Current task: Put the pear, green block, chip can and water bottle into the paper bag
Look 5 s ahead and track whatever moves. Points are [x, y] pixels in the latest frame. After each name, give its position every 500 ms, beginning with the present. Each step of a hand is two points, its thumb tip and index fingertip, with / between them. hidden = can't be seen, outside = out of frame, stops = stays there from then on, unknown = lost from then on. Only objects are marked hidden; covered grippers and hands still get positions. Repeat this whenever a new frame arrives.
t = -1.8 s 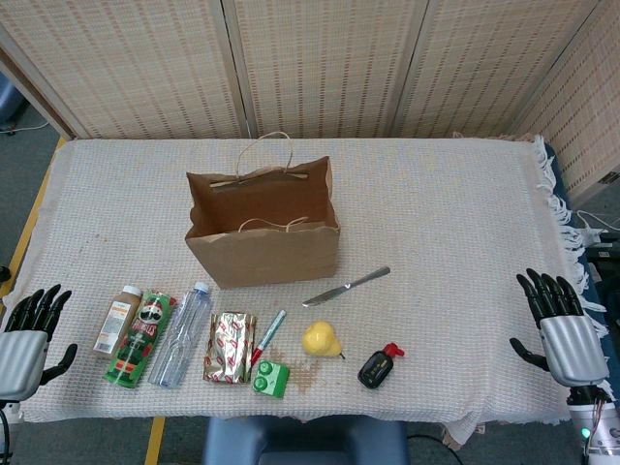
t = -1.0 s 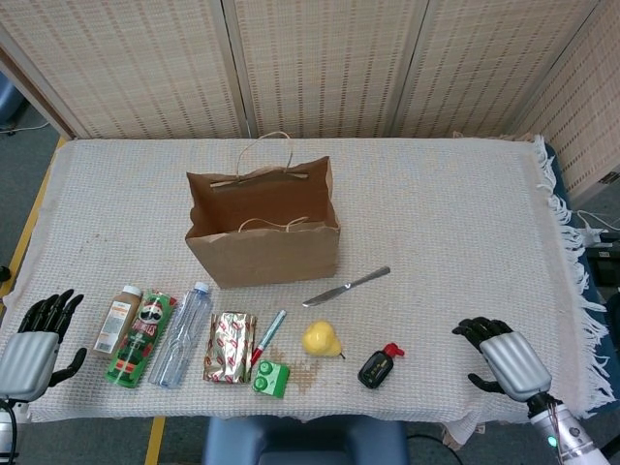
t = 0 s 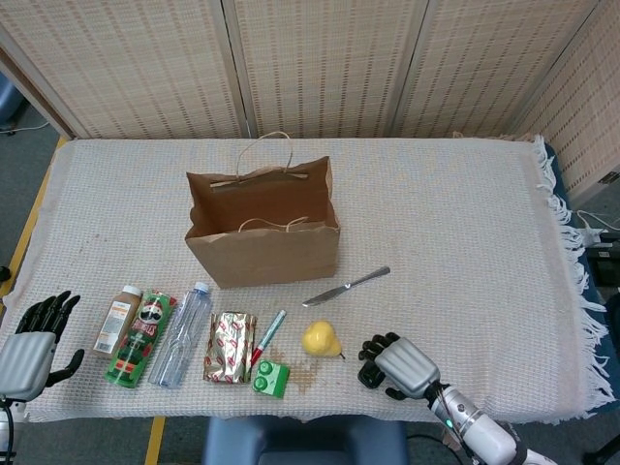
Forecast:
small black bottle with red cap: [379, 366] [377, 368] [372, 335] [339, 251] [290, 193] hidden hidden hidden hidden hidden hidden
yellow pear: [321, 340] [321, 340] [321, 340] [321, 340] [321, 340] [321, 340] [321, 340] [321, 340] [321, 340] [319, 339] [312, 323]
left robot hand: [81, 351]/[79, 296] [81, 350]/[79, 296] [83, 351]/[80, 297] [85, 356]/[83, 301] [83, 360]/[82, 306] [84, 363]/[84, 309] [86, 364]/[86, 310] stops
right robot hand: [387, 390]/[359, 356] [375, 388]/[356, 357] [367, 354]/[353, 329] [335, 272]/[325, 247] [283, 210]/[275, 190] [280, 209]/[269, 142] [340, 274]/[320, 204] [384, 334]/[354, 267] [379, 370]/[343, 314] [334, 363]/[303, 313] [318, 341]/[299, 301]

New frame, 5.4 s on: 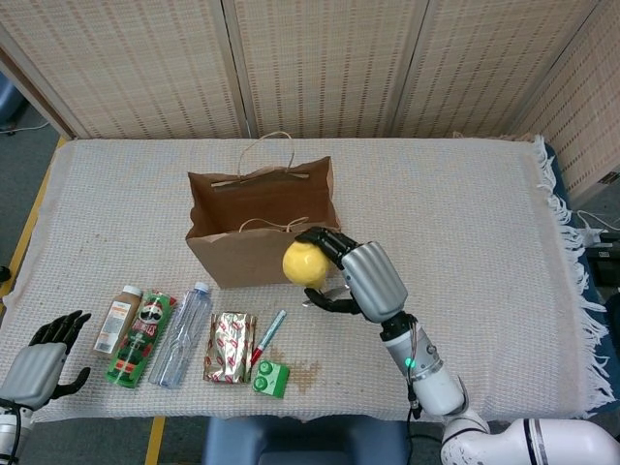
yellow pear: [306, 264] [292, 201] [282, 200] [292, 224] [303, 231] stops
green toy block: [270, 379] [270, 379] [270, 379] [270, 379] [270, 379] [270, 379] [270, 379] [270, 379] [271, 379] [269, 368] [260, 340]
right robot hand: [306, 290]/[295, 238] [288, 224]/[288, 173] [278, 206]/[281, 147] [295, 239]/[292, 174] [328, 323]/[302, 281] [327, 376]/[281, 342] [285, 382]/[252, 366] [275, 387]/[245, 375] [274, 390]/[251, 380] [274, 380]/[249, 365] [270, 356]/[238, 327]

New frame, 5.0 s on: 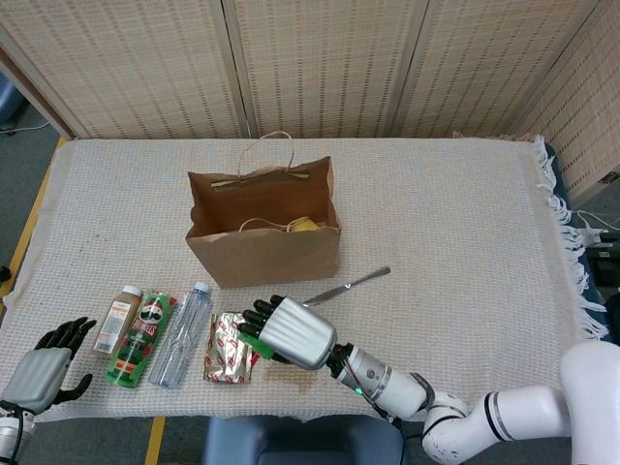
green toy block: [260, 340] [288, 225] [305, 189] [294, 196] hidden hidden hidden hidden hidden hidden hidden
left robot hand: [91, 375]/[96, 322] [93, 366]/[95, 312] [94, 353]/[89, 298] [94, 355]/[90, 300] [95, 357]/[92, 303] [101, 361]/[102, 307] [107, 350]/[127, 304] [140, 345]/[164, 317] [146, 346]/[167, 321] [136, 354]/[159, 332] [134, 357]/[161, 341]
right robot hand: [270, 356]/[238, 327] [292, 246]/[275, 205] [306, 211]/[294, 170] [293, 210]/[275, 143] [344, 248]/[333, 178] [450, 315]/[457, 249] [489, 343]/[506, 281] [483, 343]/[499, 281] [479, 344]/[495, 282] [477, 346]/[492, 282] [475, 345]/[490, 281]

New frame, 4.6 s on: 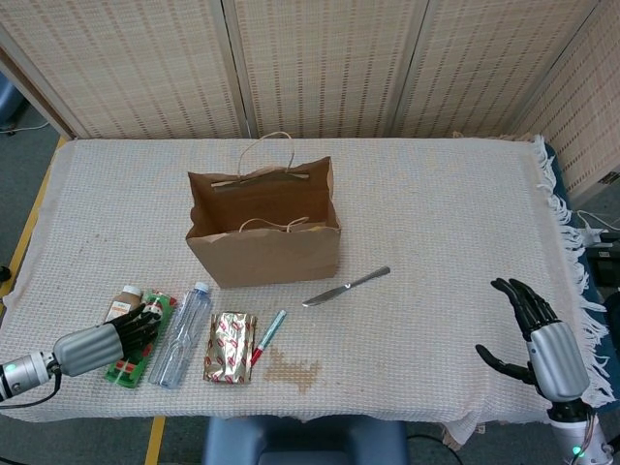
green chip can: [139, 339] [141, 340] [140, 339] [126, 319] [66, 250] [48, 205] [111, 207] [174, 220] [223, 222] [268, 223] [304, 220]
left robot hand: [134, 356]/[157, 335] [134, 357]/[162, 342] [130, 356]/[160, 347] [114, 338]/[143, 327] [59, 291]/[75, 244] [53, 237]/[48, 182] [121, 225]/[118, 179] [180, 240]/[184, 193] [227, 246]/[232, 195] [266, 254]/[276, 197] [274, 242]/[279, 182]

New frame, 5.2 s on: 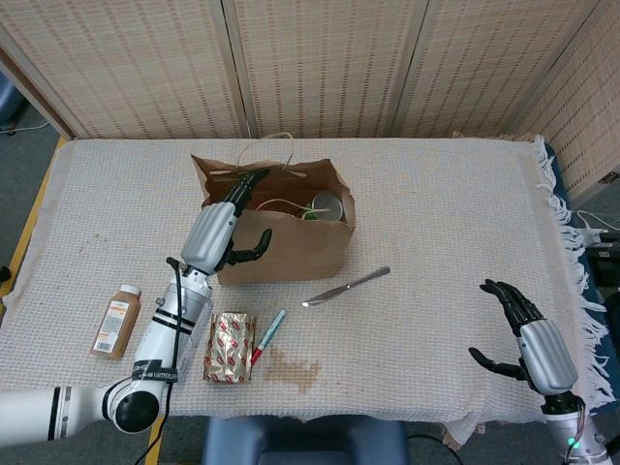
clear plastic water bottle: [182, 337] [182, 337] [182, 337] [182, 337] [182, 337] [183, 337] [186, 338] [184, 337] [184, 337] [179, 343] [149, 302]
left robot hand: [269, 231]/[269, 171] [169, 191]/[181, 175] [91, 231]/[106, 228] [112, 288]/[132, 243] [160, 347]/[189, 337] [179, 360]/[209, 353] [178, 351]/[213, 343] [176, 342]/[211, 329] [176, 347]/[215, 337] [167, 352]/[198, 349] [142, 310]/[166, 296]
right robot hand: [470, 349]/[480, 287] [469, 350]/[480, 288] [466, 352]/[477, 290] [462, 354]/[471, 291] stops

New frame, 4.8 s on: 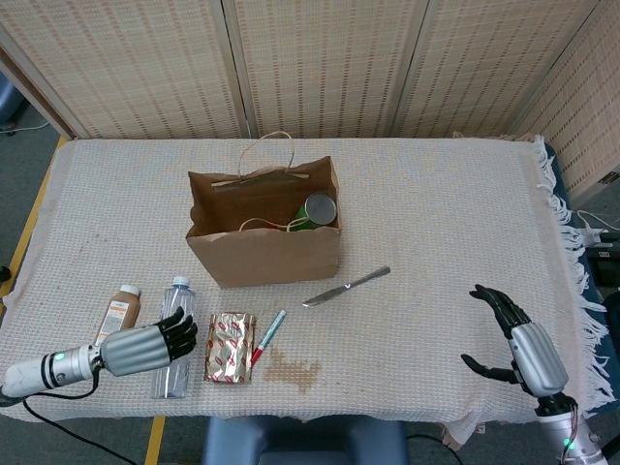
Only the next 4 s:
clear plastic water bottle: [174, 339] [110, 247] [133, 205] [189, 194] [234, 201] [247, 210] [263, 212] [283, 214] [284, 228]
left robot hand: [160, 349]/[195, 343] [115, 251]/[124, 225] [155, 210]/[155, 178] [210, 207]/[209, 168] [245, 220]/[240, 165] [257, 231]/[248, 168] [271, 232]/[262, 172] [281, 223]/[273, 165] [261, 207]/[259, 145]

